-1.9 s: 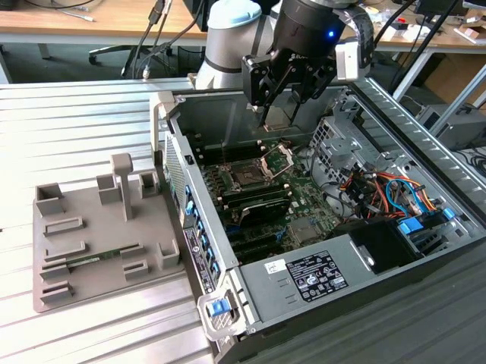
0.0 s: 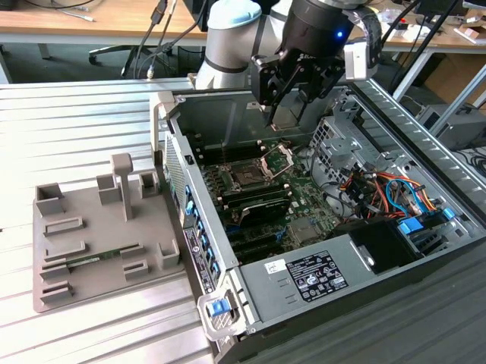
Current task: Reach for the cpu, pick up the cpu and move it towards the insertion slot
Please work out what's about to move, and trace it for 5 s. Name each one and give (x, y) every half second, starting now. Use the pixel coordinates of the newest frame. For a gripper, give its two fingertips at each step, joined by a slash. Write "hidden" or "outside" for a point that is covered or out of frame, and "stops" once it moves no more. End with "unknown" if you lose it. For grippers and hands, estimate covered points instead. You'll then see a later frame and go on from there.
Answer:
square CPU chip: (284, 118) (286, 118) (288, 118) (289, 118) (290, 118) (292, 117) (294, 117) (297, 117) (299, 117) (301, 117) (303, 116)
gripper: (292, 118)/(267, 122) (294, 118)/(269, 122) (295, 118)/(270, 122) (298, 118)/(273, 121) (299, 118)/(274, 121) (301, 117)/(276, 121) (303, 117)/(278, 121) (304, 117)/(280, 120) (306, 117)/(282, 120) (309, 117)/(285, 120) (310, 116)/(287, 120)

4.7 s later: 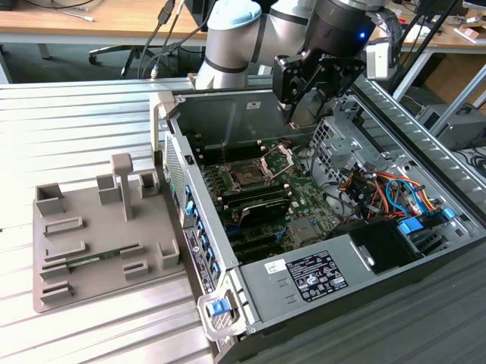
square CPU chip: (302, 117) (304, 116) (305, 116) (307, 116) (310, 116) (315, 115) (316, 115) stops
gripper: (309, 117)/(286, 120) (311, 116)/(288, 120) (313, 116)/(289, 120) (315, 116)/(291, 119) (318, 116)/(295, 119) (322, 115)/(299, 119) (323, 115)/(301, 119) (324, 115)/(302, 118) (326, 115)/(304, 118) (327, 115)/(304, 118) (323, 122)/(301, 126)

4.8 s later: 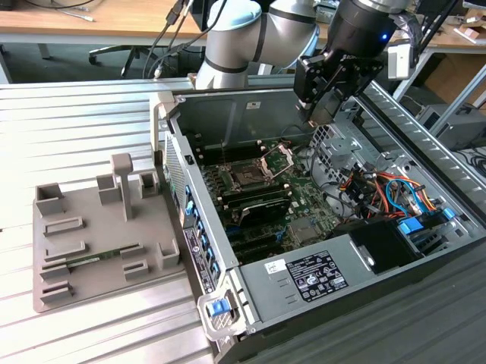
square CPU chip: (320, 115) (318, 118) (317, 121) (316, 124) (316, 125) (315, 125) stops
gripper: (327, 115)/(304, 119) (323, 123)/(301, 127) (322, 123)/(301, 127) (322, 124)/(300, 127) (322, 124)/(300, 128) (321, 126)/(300, 129) stops

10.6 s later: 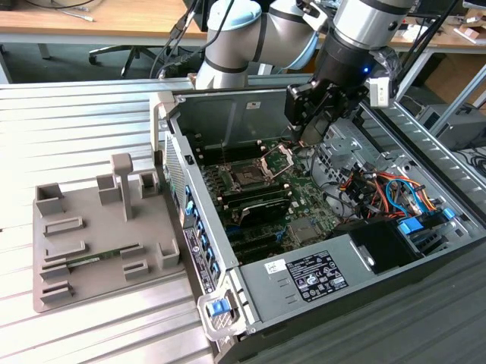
square CPU chip: (311, 134) (310, 134) (309, 134) (308, 133) (307, 132) (306, 131) (306, 130) stops
gripper: (317, 135)/(295, 138) (316, 134)/(295, 138) (316, 133)/(294, 137) (314, 132)/(293, 135) (313, 131)/(292, 134) (313, 130)/(292, 133) (312, 129)/(291, 132) stops

